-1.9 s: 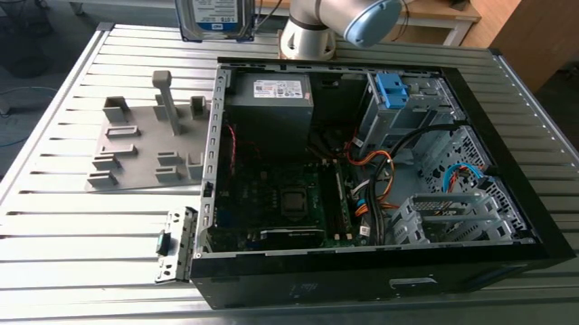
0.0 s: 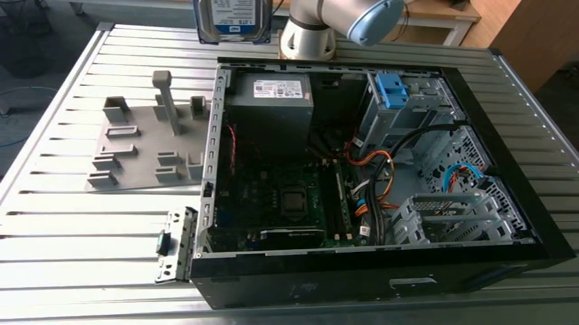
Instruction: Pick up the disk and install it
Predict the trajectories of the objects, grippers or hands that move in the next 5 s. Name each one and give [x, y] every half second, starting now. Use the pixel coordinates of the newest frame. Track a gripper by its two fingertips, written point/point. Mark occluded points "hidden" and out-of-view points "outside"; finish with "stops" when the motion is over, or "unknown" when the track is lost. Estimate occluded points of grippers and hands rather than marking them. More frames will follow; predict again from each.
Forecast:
hard disk in blue caddy: [232, 0] [236, 0] [241, 0] [246, 0] [251, 0] [255, 0] [260, 0] [265, 0] [270, 0] [275, 0] [279, 0]

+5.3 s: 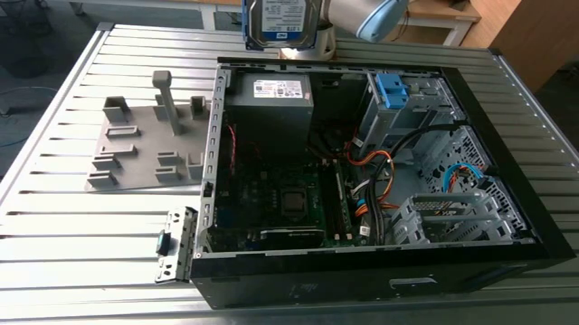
hard disk in blue caddy: [282, 0] [288, 0] [292, 0] [297, 0] [301, 0] [306, 0] [312, 0] [319, 0] [325, 0] stops

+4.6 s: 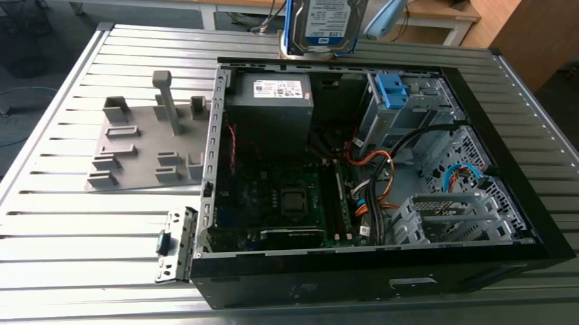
hard disk in blue caddy: [327, 0] [328, 0] [329, 1] [330, 3] [331, 5] [331, 7] [332, 10] [333, 11] [333, 13] stops
gripper: outside outside outside outside outside outside outside outside outside outside/[327, 1] outside/[328, 4]

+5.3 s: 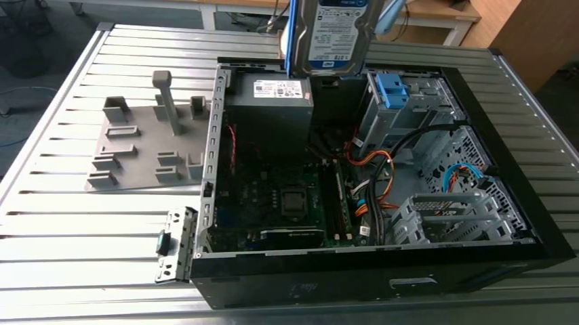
hard disk in blue caddy: [335, 18] [336, 21] [336, 23] [337, 26] [338, 28] [338, 31] [339, 34] [341, 36] [342, 40] [343, 43] [344, 45]
gripper: outside/[328, 5] outside/[329, 7] outside/[329, 10] outside/[330, 12] [325, 1]/[330, 14] [326, 3]/[331, 16] [326, 6]/[332, 19] [327, 9]/[332, 23] [328, 12]/[333, 26] [329, 15]/[334, 30] [329, 18]/[335, 32]

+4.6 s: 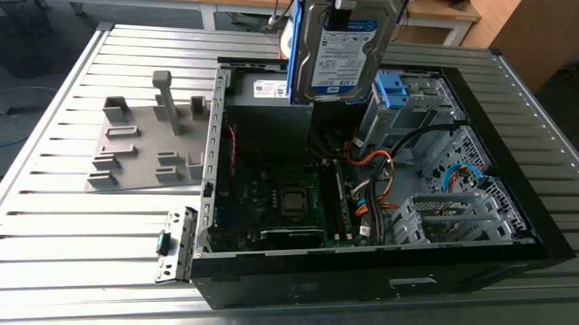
hard disk in blue caddy: [343, 43] [344, 46] [345, 48] [346, 51] [347, 54] [347, 56] [348, 59] [349, 62] [350, 65] [350, 67] [352, 71]
gripper: [329, 16]/[334, 30] [329, 18]/[335, 33] [330, 21]/[335, 36] [330, 23]/[336, 39] [331, 26]/[337, 41] [332, 29]/[337, 44] [332, 31]/[338, 47] [333, 34]/[339, 50] [333, 37]/[340, 54] [334, 40]/[340, 57] [335, 43]/[341, 60]

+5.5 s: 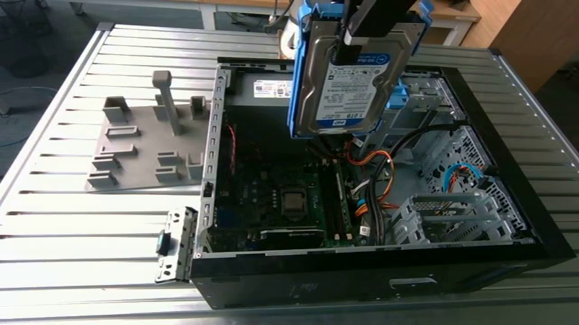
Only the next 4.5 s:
hard disk in blue caddy: [353, 74] [354, 79] [355, 84] [357, 91] [359, 97] [360, 102] [361, 109] [363, 116] [364, 120] [365, 122]
gripper: [336, 46]/[342, 64] [336, 50]/[343, 68] [337, 55]/[344, 73] [339, 62]/[346, 82] [340, 69]/[347, 89] [341, 73]/[348, 94] [342, 80]/[349, 102] [344, 89]/[351, 112] [345, 91]/[351, 114] [346, 94]/[351, 117]

